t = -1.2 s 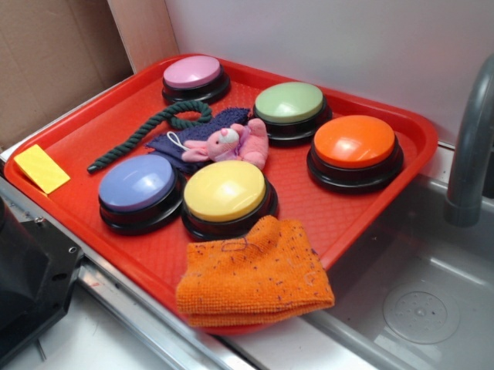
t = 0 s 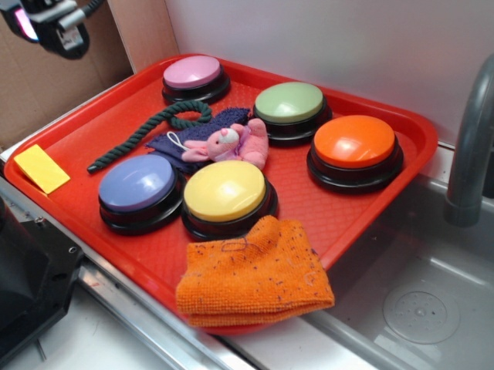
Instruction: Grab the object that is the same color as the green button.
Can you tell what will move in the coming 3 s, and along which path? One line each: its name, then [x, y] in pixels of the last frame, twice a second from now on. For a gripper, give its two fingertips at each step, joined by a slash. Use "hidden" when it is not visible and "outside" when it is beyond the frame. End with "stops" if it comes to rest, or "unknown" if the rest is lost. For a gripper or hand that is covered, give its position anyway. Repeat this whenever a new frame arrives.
dark green rope: [157, 121] [157, 121] [157, 121] [156, 121] [154, 122] [151, 117] [148, 80]
robot's right gripper: [50, 39]/[81, 51] [83, 91]/[114, 104] [112, 128]/[141, 143] [114, 147]/[143, 161] [122, 149]/[138, 155] [121, 150]/[130, 153] [121, 85]/[131, 89]

